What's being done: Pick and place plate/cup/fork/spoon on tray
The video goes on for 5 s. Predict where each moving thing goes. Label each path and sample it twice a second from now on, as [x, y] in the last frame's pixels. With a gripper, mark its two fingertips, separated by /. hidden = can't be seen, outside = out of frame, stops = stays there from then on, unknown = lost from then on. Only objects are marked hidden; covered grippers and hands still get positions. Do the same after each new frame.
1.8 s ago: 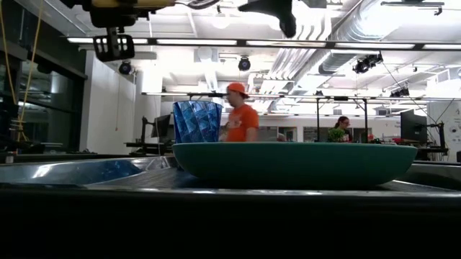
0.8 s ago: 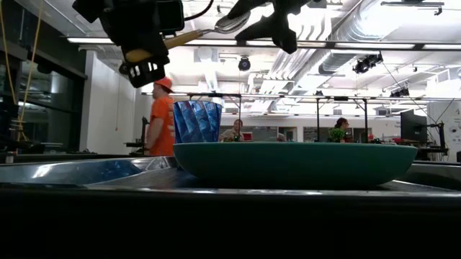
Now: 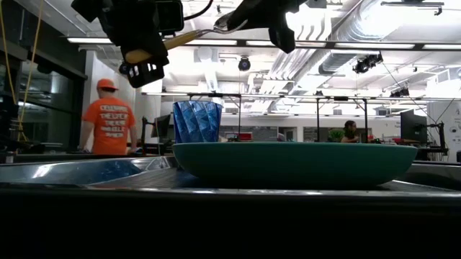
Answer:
spoon with wooden handle: [187, 37] [229, 39] hidden hidden hidden [291, 90] [304, 159] [326, 173] [339, 184] [339, 190] [339, 193]
robot's left gripper: [166, 64]/[166, 59] [188, 46]/[184, 19] outside outside stops
robot's right gripper: [230, 23]/[231, 25] [273, 25]/[273, 26] outside outside outside [437, 100]/[437, 100] [415, 157]/[415, 157] [409, 169]/[419, 176] [449, 175]/outside outside outside

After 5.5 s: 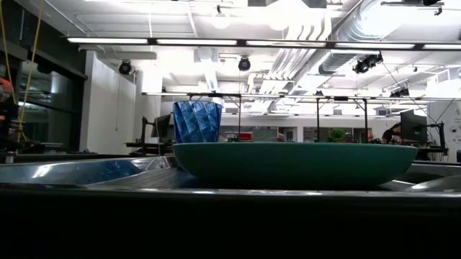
iridescent blue fork: hidden hidden hidden hidden hidden hidden [346, 56] [272, 58] [236, 69] [235, 63] [231, 48]
robot's left gripper: outside outside outside outside outside outside [171, 23]/outside [145, 50]/[151, 21] [162, 49]/[171, 17] [170, 46]/[177, 17] [163, 65]/[174, 37]
robot's right gripper: outside outside outside outside outside outside [364, 64]/[364, 64] [278, 62]/[278, 62] [251, 75]/[251, 75] [273, 74]/[273, 74] [249, 60]/[249, 60]

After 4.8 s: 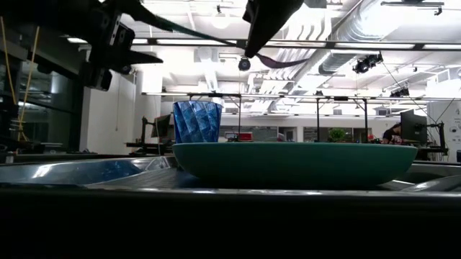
iridescent blue fork: [230, 45] [233, 53] [235, 58] [231, 65] [215, 69] [202, 30] [219, 18] [221, 16] [227, 22] stops
robot's left gripper: [163, 61]/[172, 32] [181, 66]/[192, 37] [191, 60]/[197, 46] [194, 53]/[195, 52] [177, 62]/[177, 62] [161, 15]/[161, 15] [178, 12]/[178, 12] [179, 6]/[179, 6] [183, 12]/[183, 12] [186, 19]/[186, 19] [185, 22]/[186, 18]
robot's right gripper: [253, 54]/[253, 54] [248, 62]/[248, 62] [252, 65]/[252, 65] [253, 65]/[253, 65] [291, 41]/[288, 47] outside/[281, 24] outside/[269, 23] [269, 16]/[277, 44] [269, 15]/[275, 37] [273, 27]/[276, 36] [276, 32]/[276, 32]

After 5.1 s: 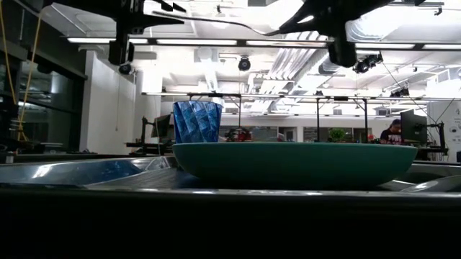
iridescent blue fork: [226, 22] hidden hidden [441, 164] [440, 164] [438, 164] [432, 145] [434, 150] [431, 147] [424, 140] [417, 134]
robot's left gripper: [185, 22]/[187, 14] [191, 9]/outside outside [200, 4]/outside stops
robot's right gripper: [280, 29]/[280, 30] [370, 18]/[370, 18] outside outside outside outside outside outside outside outside outside

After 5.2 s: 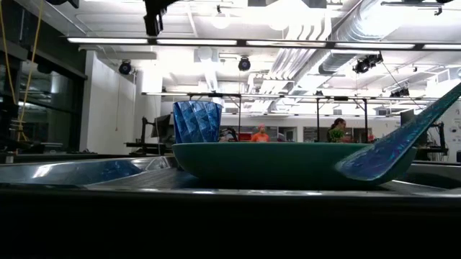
iridescent blue fork: [414, 131] [429, 47] [288, 119] [306, 149] [320, 166] [329, 166] [354, 188] [360, 193] stops
teal plate: [295, 165] [295, 165] [295, 165] [310, 154] [319, 155] [318, 165] [318, 165] [318, 165] [318, 165] [318, 165] [300, 165]
robot's right gripper: outside [396, 41]/[396, 41] [406, 90]/[406, 90] [418, 135]/[418, 135] [422, 157]/[422, 157] [434, 156]/[434, 156] [426, 152]/outside [458, 137]/outside [442, 101]/[451, 102] [401, 138]/[401, 138] [400, 156]/[400, 156]

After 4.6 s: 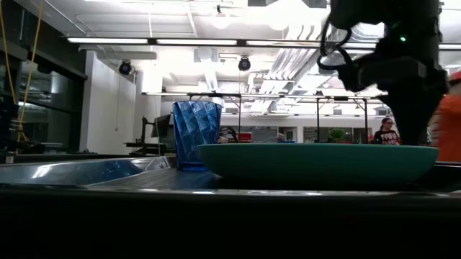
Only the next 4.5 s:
teal plate: [318, 165] [296, 165] [292, 165] [289, 165] stops
robot's left gripper: outside outside outside outside outside [116, 11]/[116, 11] [111, 57]/[111, 57] stops
robot's right gripper: [405, 147]/[405, 147] [390, 155]/[390, 155] [403, 122]/[403, 122] [358, 67]/[358, 67] [336, 55]/[336, 55] [330, 46]/[330, 46] [327, 41]/[327, 41] [331, 38]/[331, 38] [370, 35]/[370, 35] [371, 31]/[371, 31]

